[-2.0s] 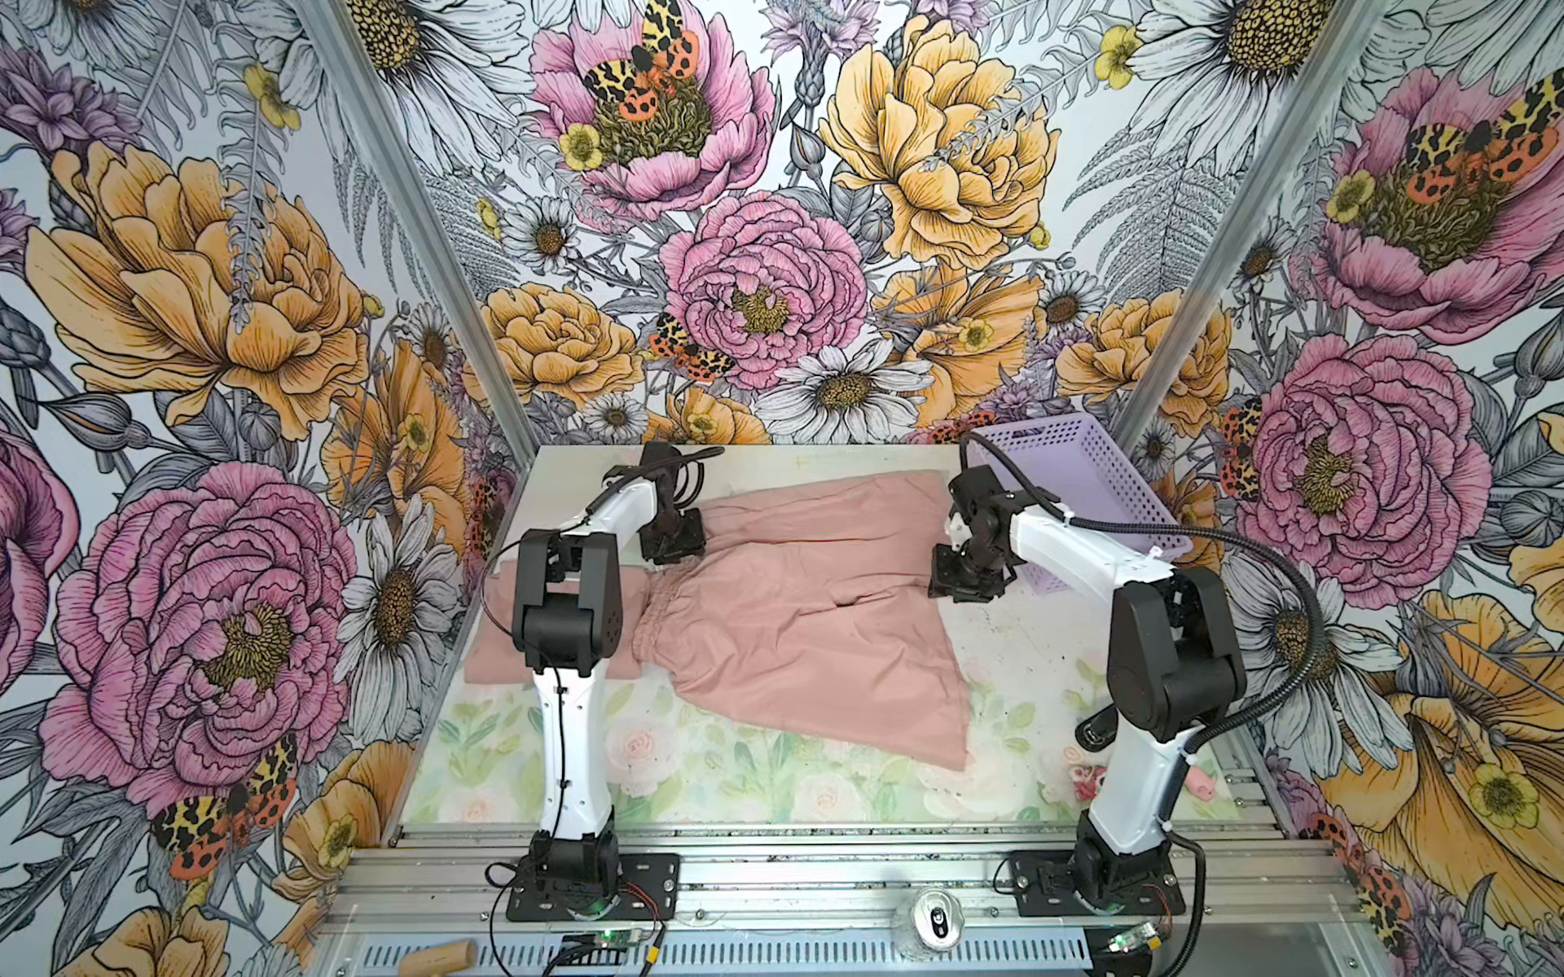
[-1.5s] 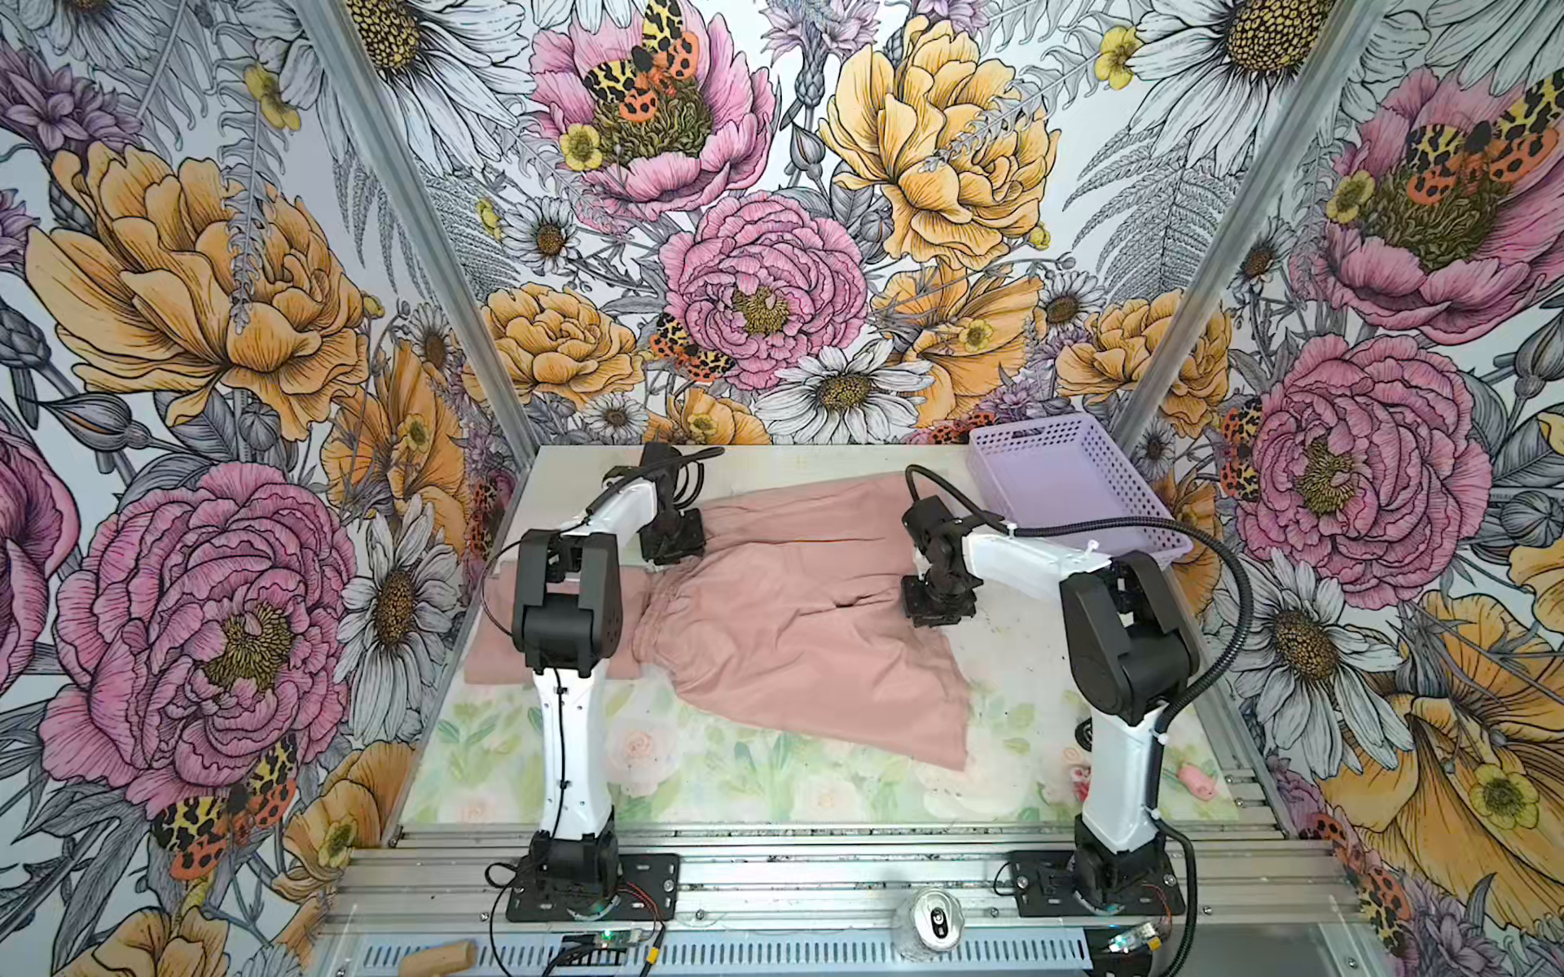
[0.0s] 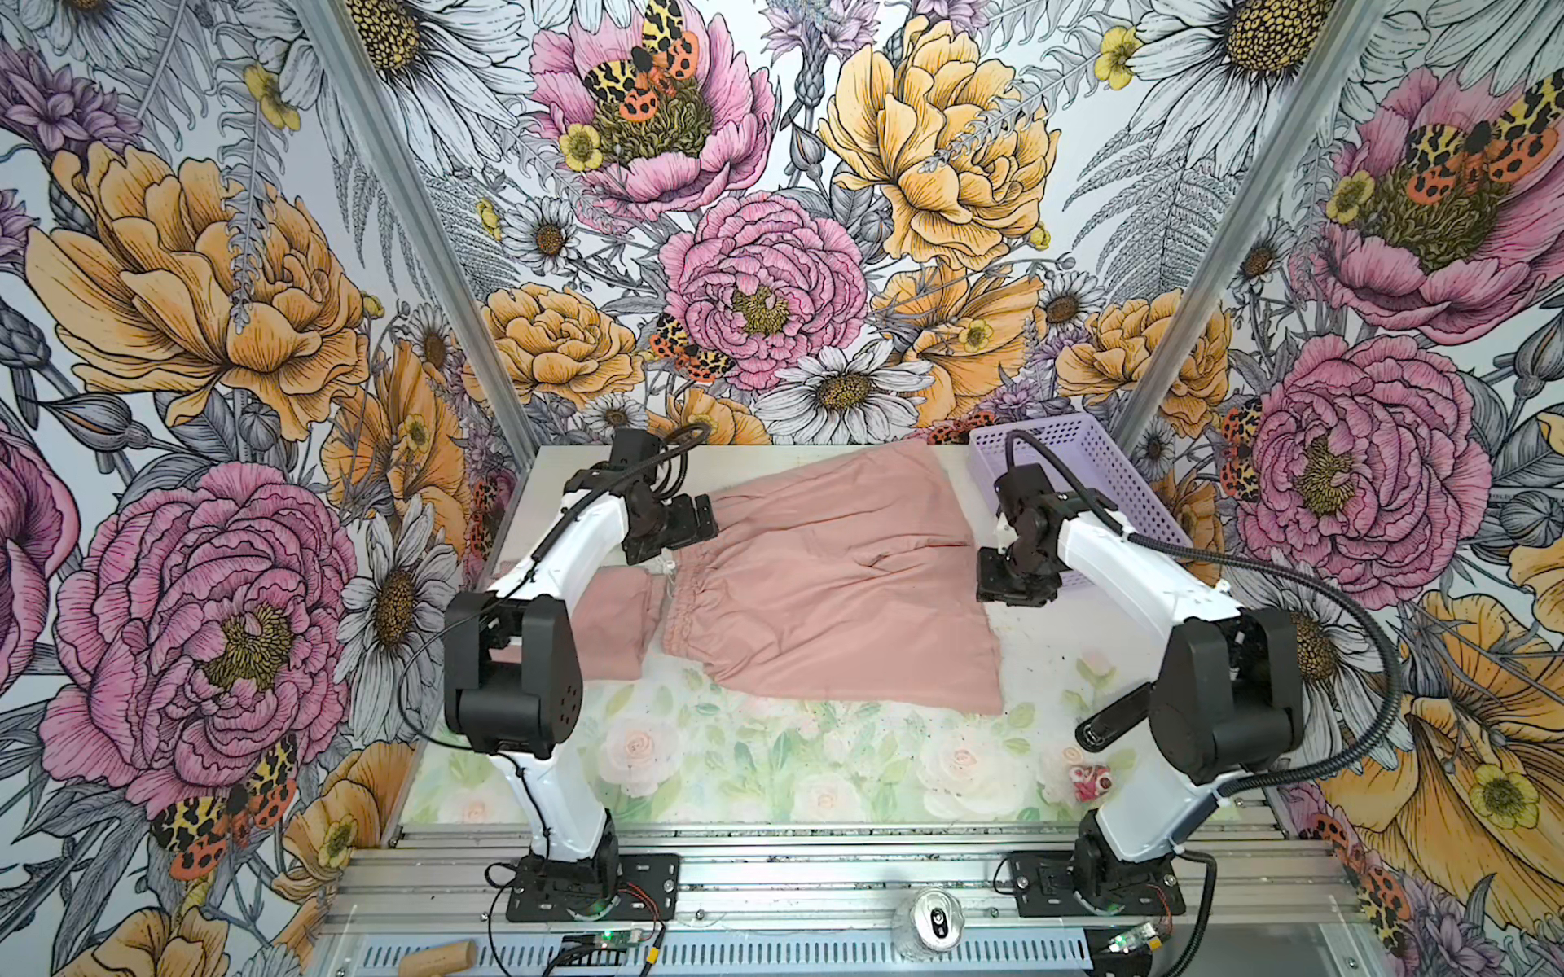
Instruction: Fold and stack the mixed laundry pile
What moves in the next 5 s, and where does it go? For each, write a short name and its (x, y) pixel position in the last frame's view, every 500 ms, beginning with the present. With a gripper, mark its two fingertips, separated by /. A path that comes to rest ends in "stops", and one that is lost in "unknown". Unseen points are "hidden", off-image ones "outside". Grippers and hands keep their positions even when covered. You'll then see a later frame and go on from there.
left gripper: (670, 562)/(694, 552) (680, 598)/(699, 587) (691, 635)/(704, 622) (701, 672)/(709, 657) (705, 663)/(709, 655) (701, 652)/(704, 646) (690, 624)/(694, 620) (681, 604)/(698, 601) (684, 609)/(705, 604) (693, 625)/(707, 615) (701, 640)/(709, 625)
right gripper: (987, 591)/(1002, 603) (999, 615)/(1011, 628) (1010, 638)/(1020, 652) (1021, 662)/(1029, 677) (1025, 659)/(1030, 671) (1029, 656)/(1033, 663) (1030, 625)/(1032, 630) (1016, 595)/(1025, 606) (1007, 588)/(1021, 603) stops

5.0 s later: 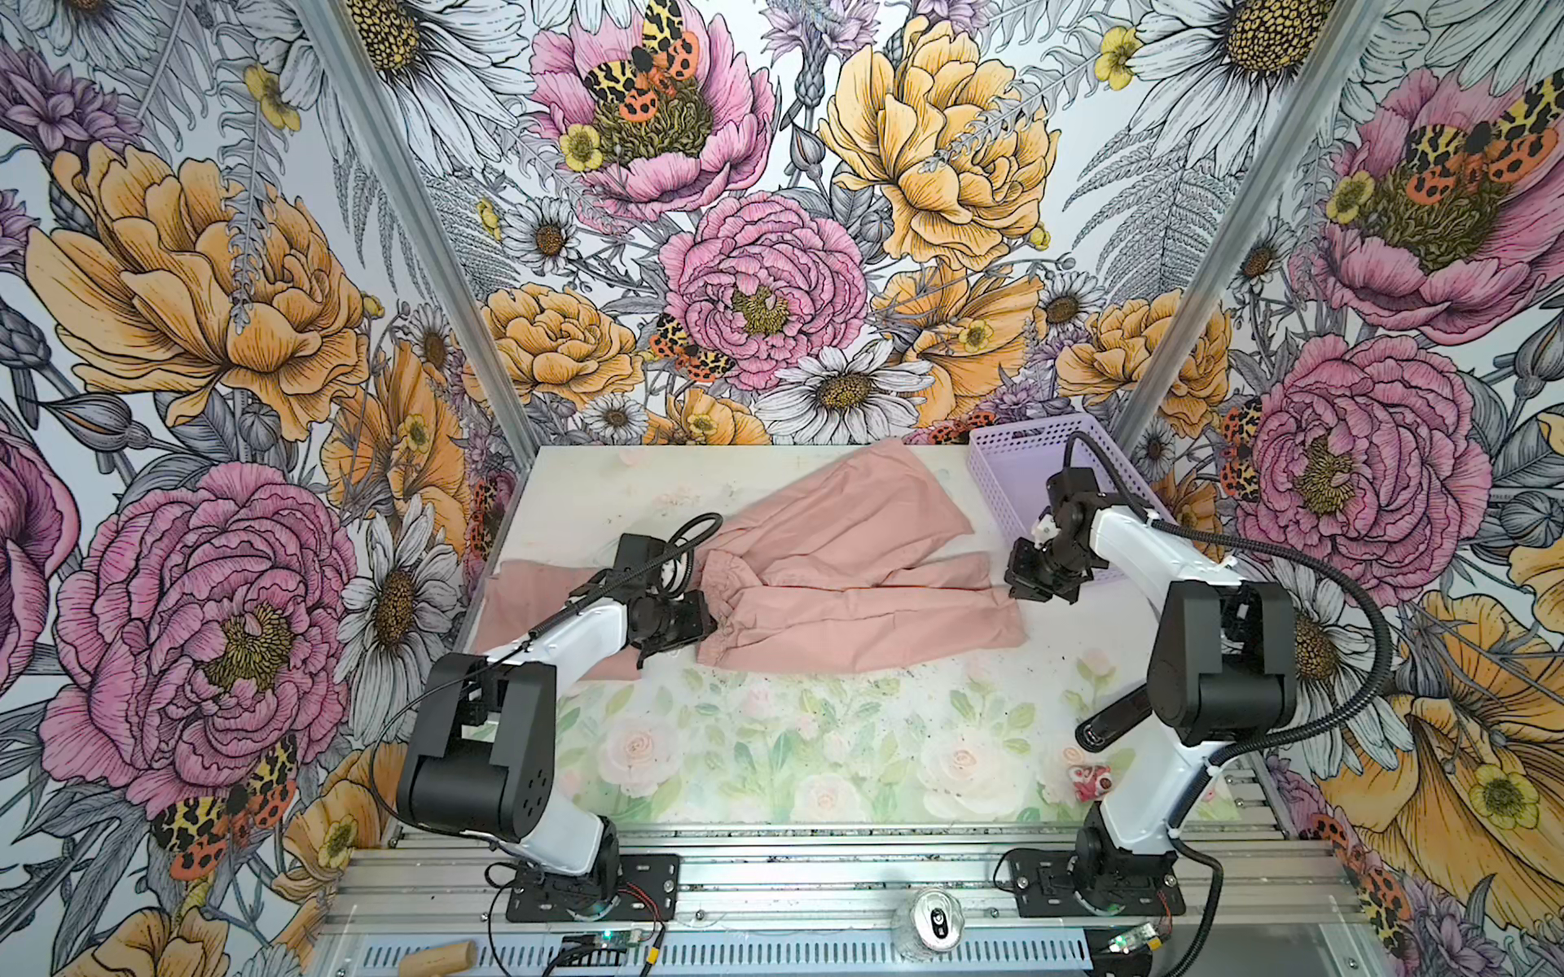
pink drawstring shorts: (850, 572) (849, 573) (848, 574) (856, 592) (866, 614) (870, 601) (880, 594) (880, 623) (882, 634) (869, 616) (856, 595)
left gripper: (701, 640)/(709, 625) (691, 634)/(696, 624) (681, 629)/(684, 623) (695, 647)/(698, 642) (715, 672)/(718, 667) (719, 601)/(721, 596) (739, 603)/(742, 598) (760, 730)/(762, 725) (758, 730)/(760, 725) (725, 674)/(728, 669) (691, 613)/(694, 608)
right gripper: (1007, 586)/(1021, 601) (1035, 584)/(1044, 594) (1062, 582)/(1066, 588) (1066, 559)/(1069, 564) (1064, 531)/(1066, 536) (1075, 509)/(1077, 513) (1100, 512)/(1103, 517) (1095, 513)/(1097, 518) (1037, 520)/(1040, 525) (1029, 531)/(1032, 536) (1025, 542)/(1027, 547)

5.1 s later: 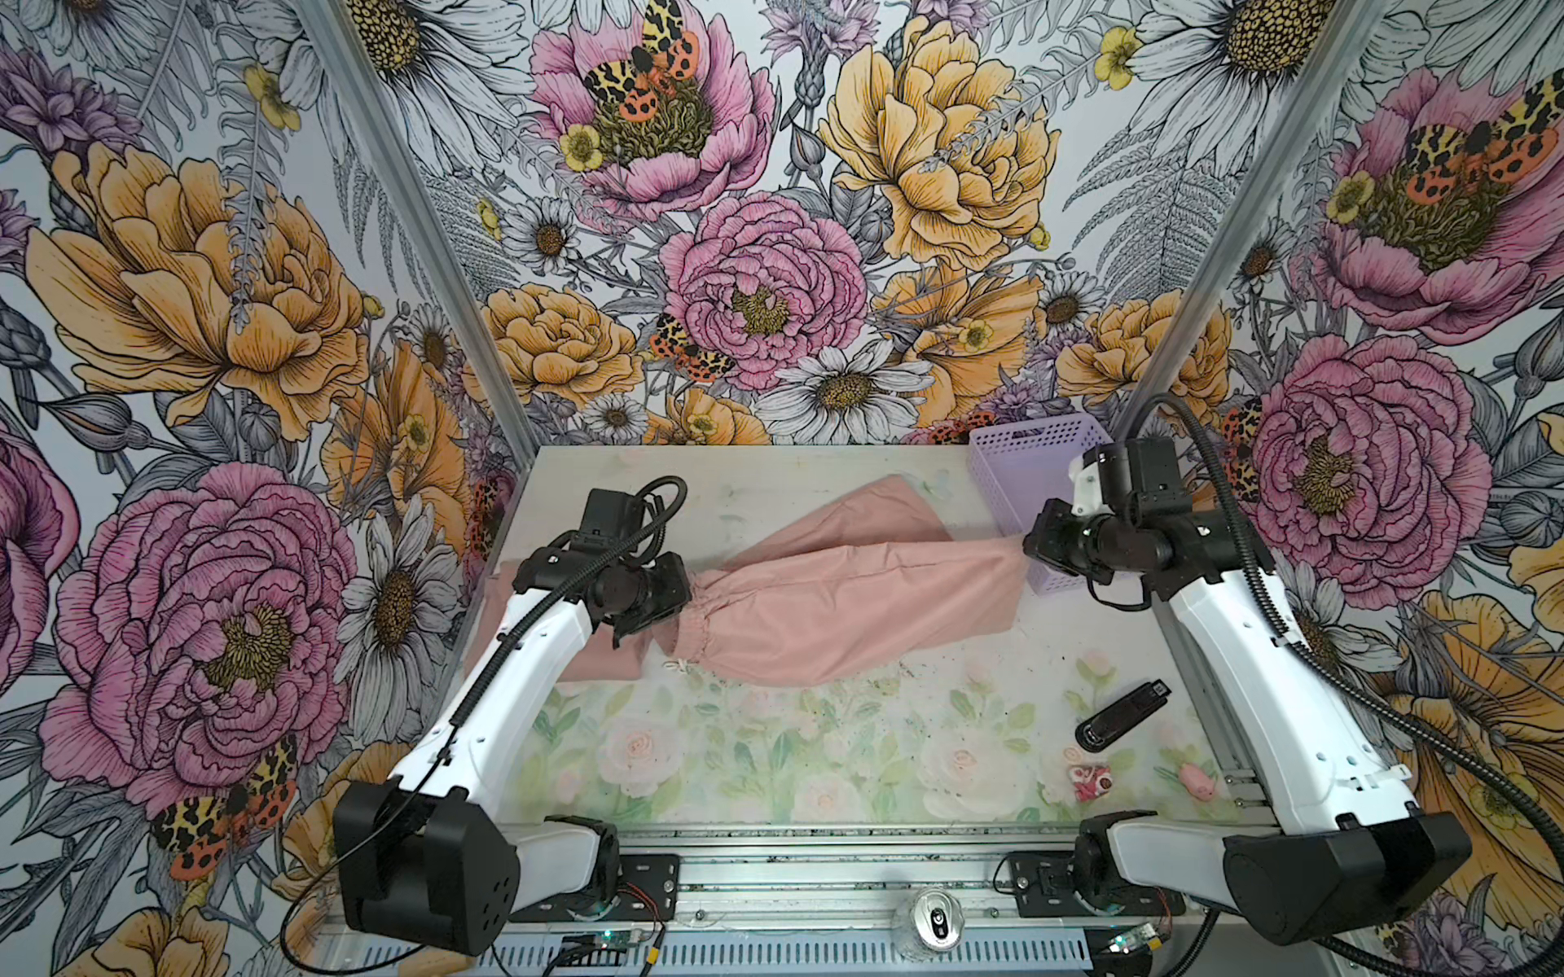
pink drawstring shorts: (853, 591) (860, 594) (858, 586) (848, 584) (840, 580) (840, 567) (832, 578) stops
left gripper: (684, 601)/(687, 596) (684, 662)/(687, 657) (677, 669)/(679, 664) (677, 659)/(679, 654) (675, 649)/(677, 644) (671, 643)/(673, 638) (670, 644)/(672, 639) (668, 643)/(670, 638) (667, 622)/(670, 617) (664, 620)/(673, 608) (662, 622)/(680, 604)
right gripper: (1024, 545)/(1026, 550) (1012, 491)/(1014, 496) (965, 462)/(968, 467) (935, 456)/(937, 460) (919, 446)/(921, 451) (938, 425)/(940, 430) (923, 443)/(927, 447) (908, 454)/(913, 459) (905, 453)/(911, 457) (907, 460)/(919, 467) (921, 479)/(939, 489)

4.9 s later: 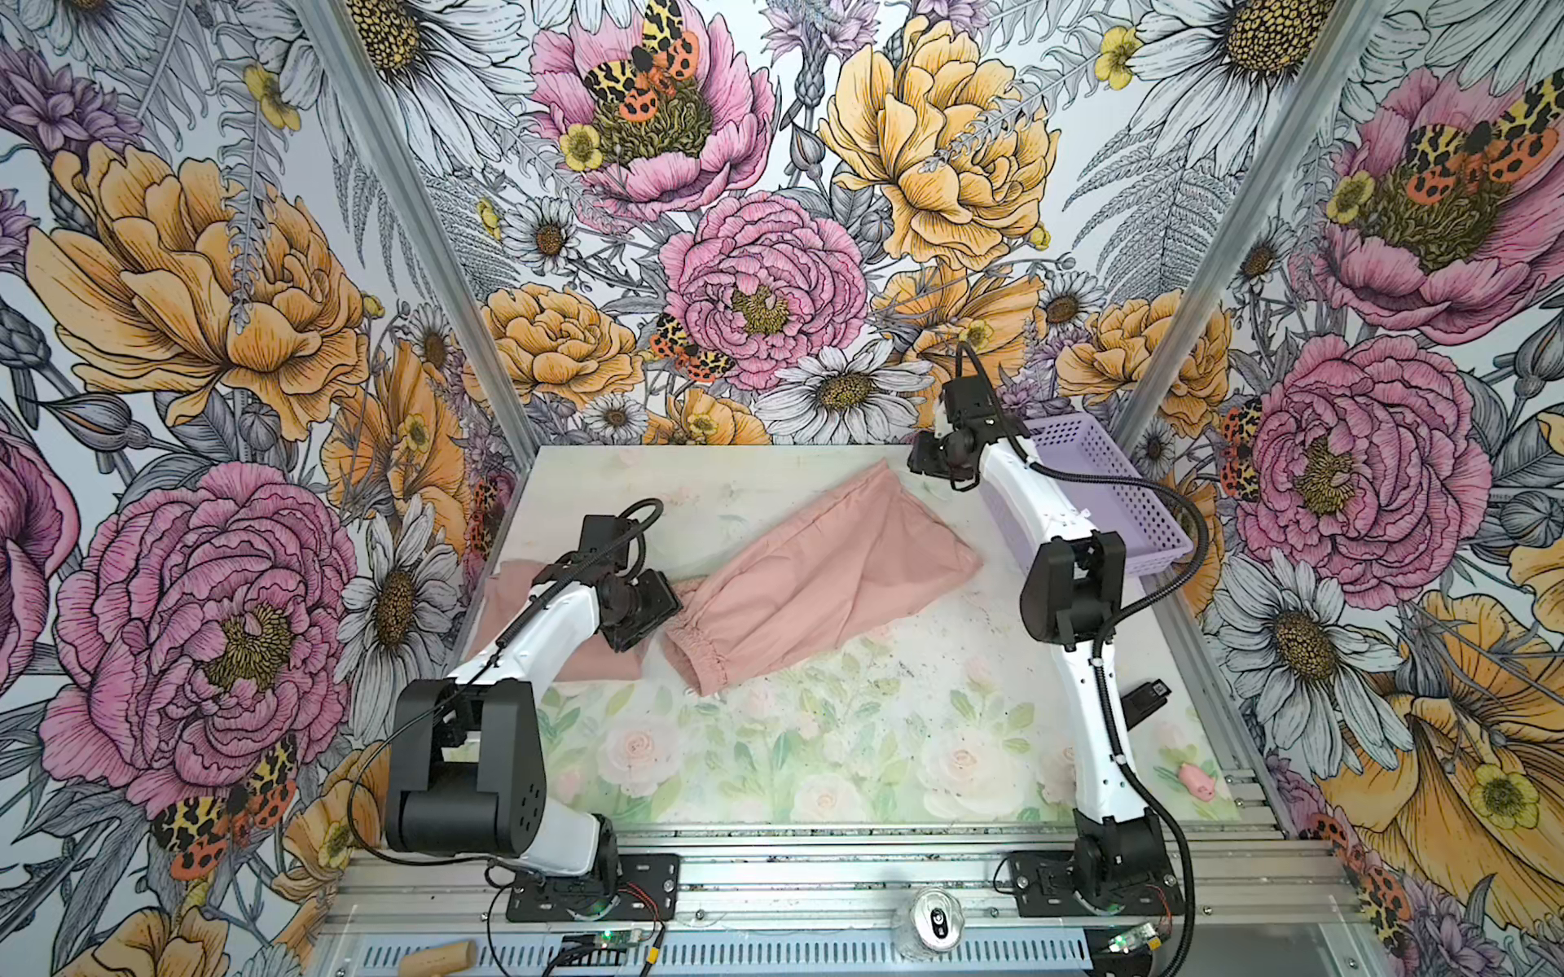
pink drawstring shorts: (821, 584) (821, 584) (821, 584) (830, 584) (833, 584) (841, 585) (852, 590) stops
left gripper: (660, 628)/(677, 608) (689, 618)/(711, 603) (694, 640)/(709, 633) (696, 622)/(709, 619) (694, 610)/(706, 607) (686, 601)/(699, 599) (692, 585)/(709, 581) (709, 562)/(731, 557) (703, 594)/(725, 587) (700, 612)/(718, 607) (697, 616)/(713, 611)
right gripper: (911, 469)/(929, 479) (950, 519)/(971, 527) (955, 564)/(973, 567) (973, 575)/(987, 577) (958, 586)/(972, 590) (955, 607)/(970, 612) (967, 608)/(983, 612) (975, 591)/(992, 594) (946, 569)/(965, 574) (973, 561)/(989, 566) (985, 565)/(1000, 570)

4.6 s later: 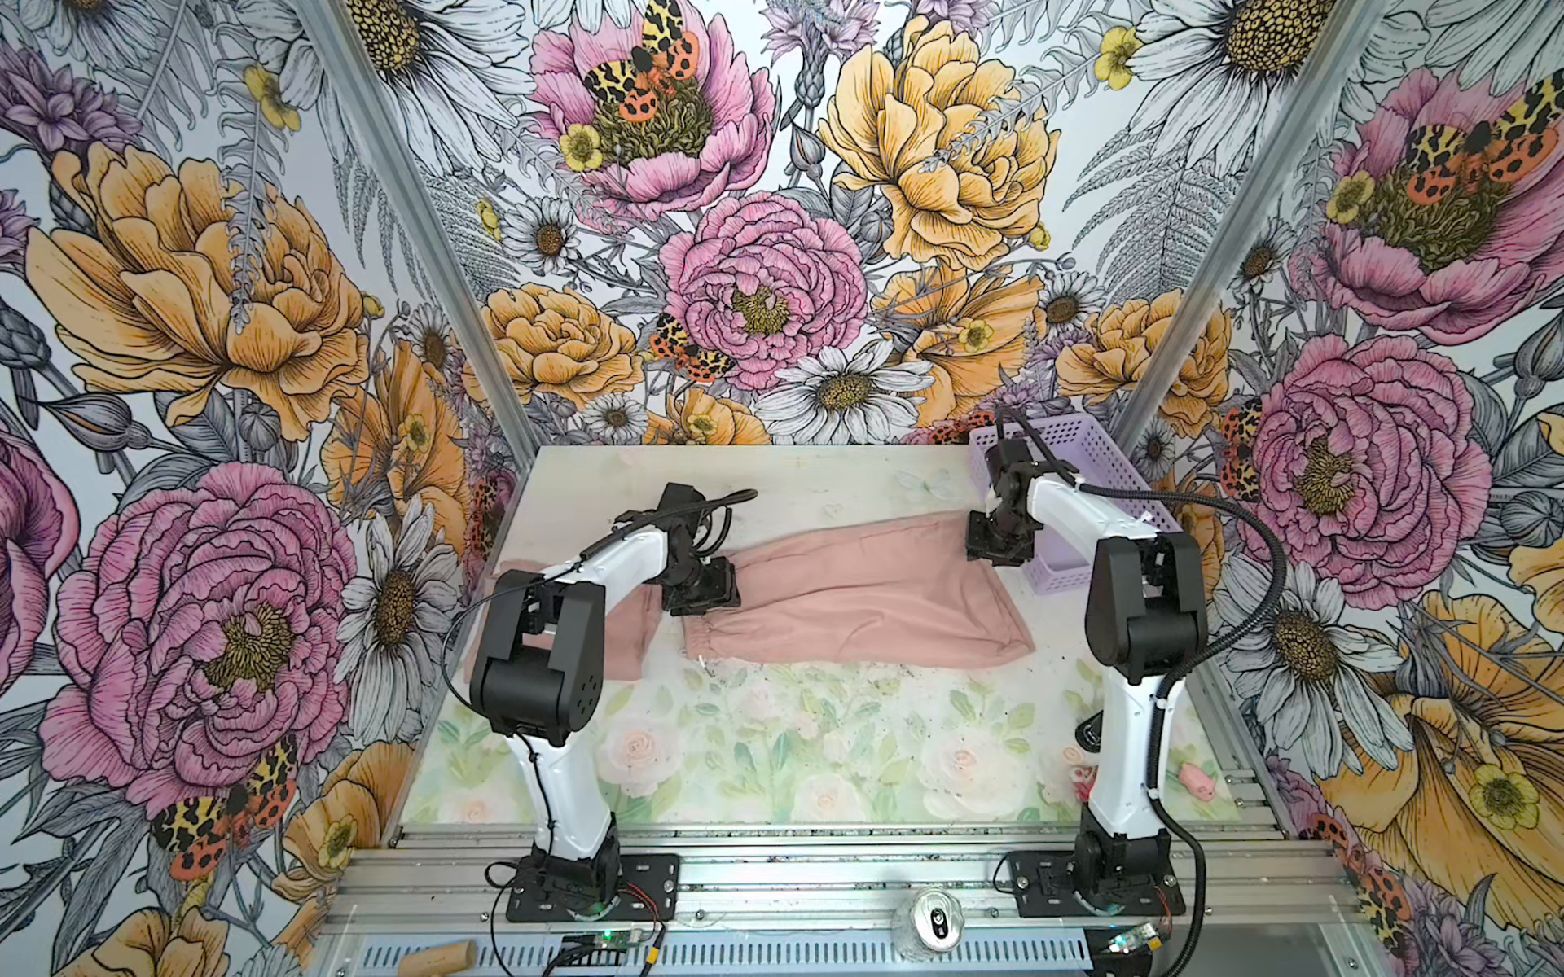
pink drawstring shorts: (863, 596) (863, 596) (863, 596) (863, 596) (863, 596) (863, 596) (862, 597) (861, 598) (858, 598) (856, 600) (821, 597)
left gripper: (699, 616)/(716, 611) (696, 616)/(712, 611) (693, 616)/(708, 611) (692, 607)/(711, 600) (685, 617)/(695, 601) (688, 616)/(703, 601) (686, 617)/(701, 605) (683, 618)/(697, 609) (685, 615)/(695, 611) (683, 605)/(690, 602) (671, 565)/(679, 563)
right gripper: (982, 559)/(997, 564) (987, 567)/(1001, 572) (991, 574)/(1005, 579) (994, 574)/(1009, 579) (958, 560)/(977, 567) (943, 557)/(962, 565) (933, 557)/(953, 563) (924, 557)/(943, 562) (918, 557)/(937, 563) (882, 561)/(897, 568) (794, 596)/(803, 603)

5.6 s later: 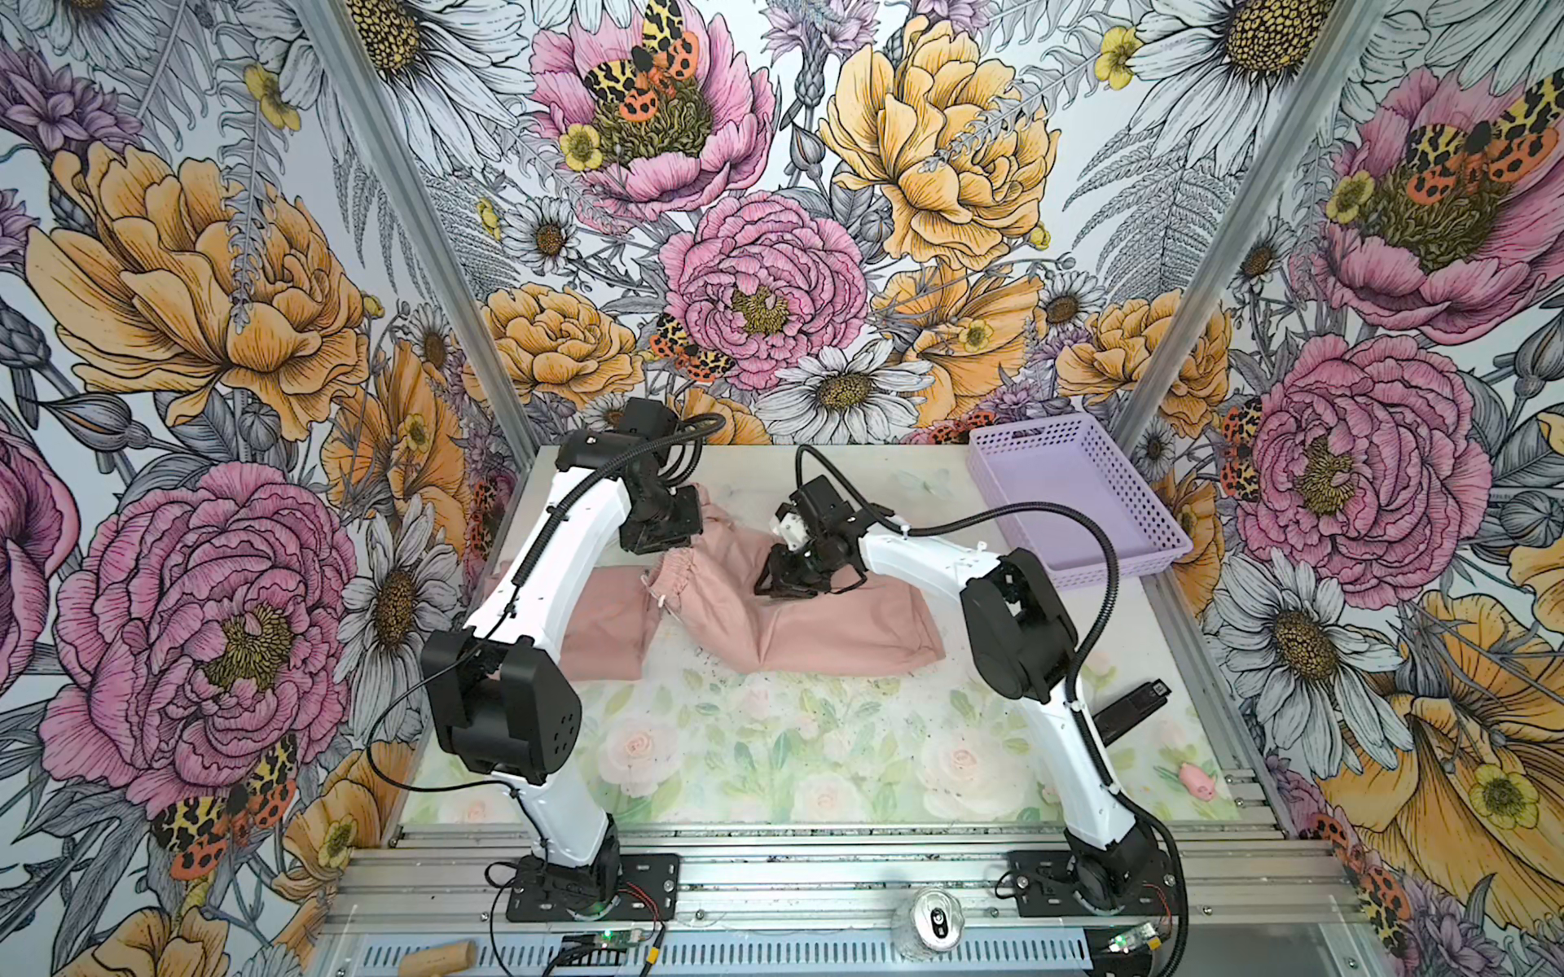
pink drawstring shorts: (794, 594) (811, 594) (831, 598) (850, 598) stops
left gripper: (670, 547)/(677, 545) (701, 537)/(709, 535) (765, 537)/(772, 535) (831, 537)/(838, 535) (847, 554)/(855, 552) (820, 560)/(835, 555) (782, 567)/(806, 559) (777, 589)/(801, 582) (779, 594)/(803, 587) (770, 604)/(795, 596) (754, 601)/(778, 591)
right gripper: (755, 589)/(762, 596) (855, 589)/(863, 596) (860, 606)/(868, 613) (868, 606)/(875, 613) (895, 600)/(904, 608) (907, 589)/(916, 598) (902, 586)/(909, 594) (936, 601)/(947, 609) (923, 578)/(933, 587) (900, 557)/(907, 564) (890, 534)/(895, 539)

